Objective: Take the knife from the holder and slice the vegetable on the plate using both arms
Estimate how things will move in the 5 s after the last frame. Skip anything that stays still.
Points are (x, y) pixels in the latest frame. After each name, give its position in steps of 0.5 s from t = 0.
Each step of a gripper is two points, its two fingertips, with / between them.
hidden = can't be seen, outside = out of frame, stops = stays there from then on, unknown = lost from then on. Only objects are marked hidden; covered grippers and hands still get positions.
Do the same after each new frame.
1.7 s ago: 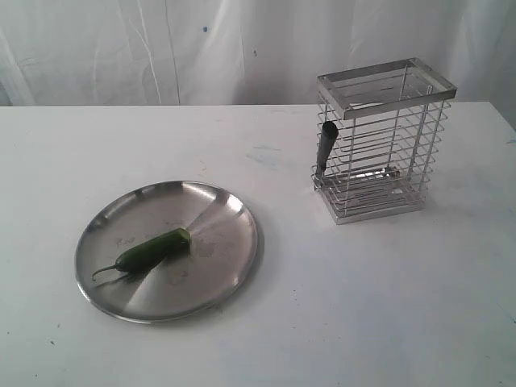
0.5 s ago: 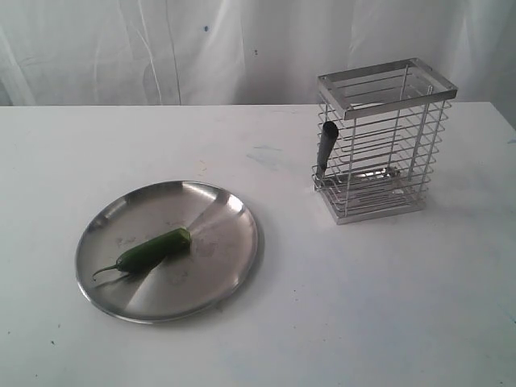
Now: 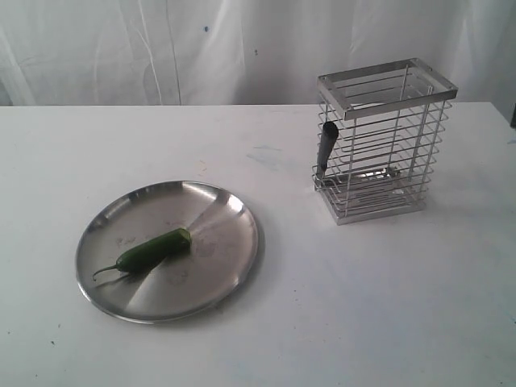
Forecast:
black knife: (325, 152) (325, 152) (325, 152) (325, 152) (325, 152) (325, 152) (325, 152) (325, 152) (338, 139) (328, 112) (266, 71)
robot's right gripper: outside outside (353, 166)/(353, 166) (310, 154)/(348, 145) (304, 130)/(352, 120) (298, 139)/(341, 131) (306, 137)/(341, 132) (321, 140)/(338, 137) (338, 128)/(357, 125) (350, 82)/(371, 81) (253, 25)/(273, 30)

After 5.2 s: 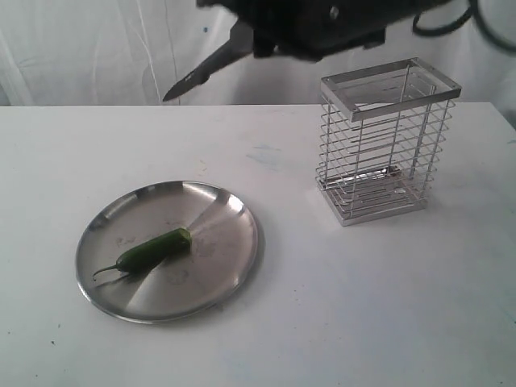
black knife: (230, 52) (228, 148) (247, 204) (233, 233) (225, 263) (229, 268) stops
robot's right gripper: (226, 57)/(245, 61) (231, 151)/(247, 156) (249, 211)/(262, 217) (230, 243)/(243, 249) (220, 292)/(234, 297) (222, 320)/(236, 326) (218, 322)/(241, 330) (213, 326)/(246, 338) (215, 337)/(252, 350) (279, 289)/(317, 297) (231, 272)/(255, 290)

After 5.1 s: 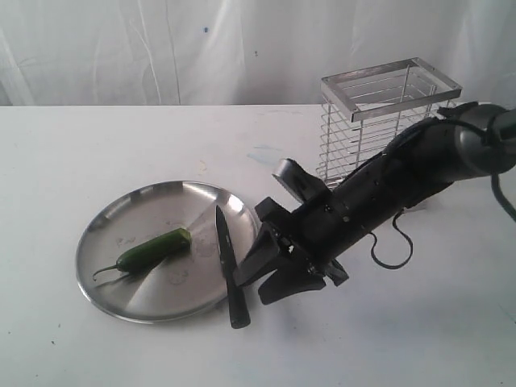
black knife: (230, 268) (230, 268) (230, 268) (228, 267) (220, 264) (217, 260) (206, 264) (206, 260) (225, 288) (224, 281) (224, 278)
robot's right gripper: (232, 280)/(255, 297) (233, 292)/(255, 308) (214, 293)/(235, 309) (211, 296)/(228, 307) (216, 297)/(227, 304) (215, 293)/(226, 301) (209, 292)/(220, 299) (212, 286)/(221, 293) (224, 309)/(232, 320) (220, 299)/(226, 312) (219, 297)/(226, 310)

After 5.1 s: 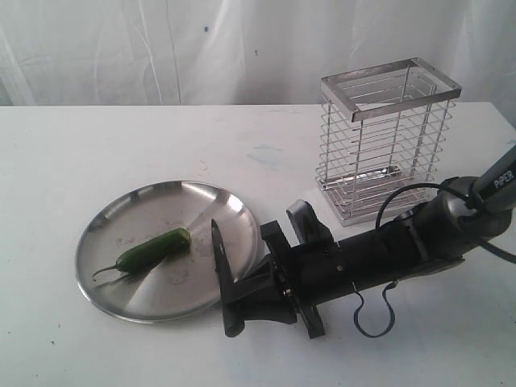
black knife: (224, 278) (227, 272) (222, 275) (198, 280) (169, 276) stops
robot's right gripper: (220, 297)/(226, 310) (222, 293)/(229, 304) (221, 296)/(233, 314) (221, 294)/(235, 315) (212, 255)/(229, 268) (131, 248)/(159, 253) (109, 253)/(141, 258) (141, 285)/(170, 299) (136, 264)/(171, 282) (119, 277)/(165, 299) (121, 265)/(165, 287)

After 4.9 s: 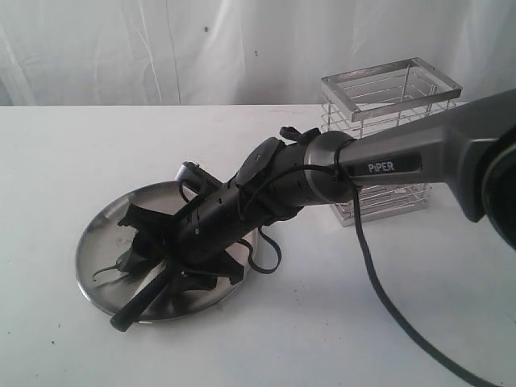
black knife: (166, 274) (164, 269) (162, 263) (177, 258) (217, 255) (257, 252) (254, 240) (255, 231) (252, 234) (250, 235) (256, 235)
green cucumber: (151, 251) (138, 247) (125, 243) (121, 240) (129, 240) (136, 239) stops
robot's left gripper: outside outside outside outside outside outside outside outside outside (66, 216)/(69, 216) (120, 230)/(147, 231)
robot's right gripper: (120, 266)/(165, 288) (113, 272)/(156, 299) (133, 276)/(145, 287) (140, 257)/(151, 264) (227, 287)/(240, 280) (267, 276)/(277, 269) (266, 263)/(275, 257) (265, 252)/(275, 248) (262, 254)/(272, 251) stops

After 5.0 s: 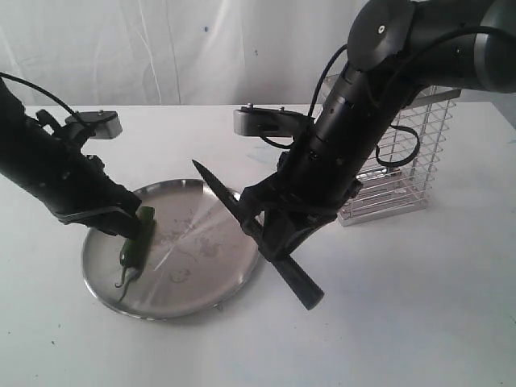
black knife: (256, 235) (271, 223) (286, 210) (292, 206) (293, 208) (293, 209) (293, 209) (284, 211) (274, 211) (265, 212) (223, 248)
green cucumber: (136, 239) (139, 236) (141, 233) (141, 233) (144, 231) (157, 233) (179, 244) stops
round steel plate: (173, 248) (174, 246) (175, 244) (179, 244) (183, 245) stops
robot's left gripper: (120, 230)/(147, 231) (138, 230)/(169, 233) (139, 219)/(170, 223) (137, 222)/(168, 228) (138, 232)/(166, 239) (150, 227)/(165, 241) (181, 235)/(180, 260) (178, 239)/(181, 261) (177, 237)/(182, 267) (181, 192)/(192, 225) (146, 118)/(148, 119)
robot's right gripper: (264, 255)/(275, 252) (287, 232)/(297, 231) (297, 230)/(308, 228) (296, 225)/(307, 223) (298, 229)/(309, 227) (298, 229)/(309, 227) (295, 228)/(306, 227) (280, 233)/(292, 234) (273, 230)/(285, 230) (271, 224)/(283, 225) (215, 266)/(229, 267)

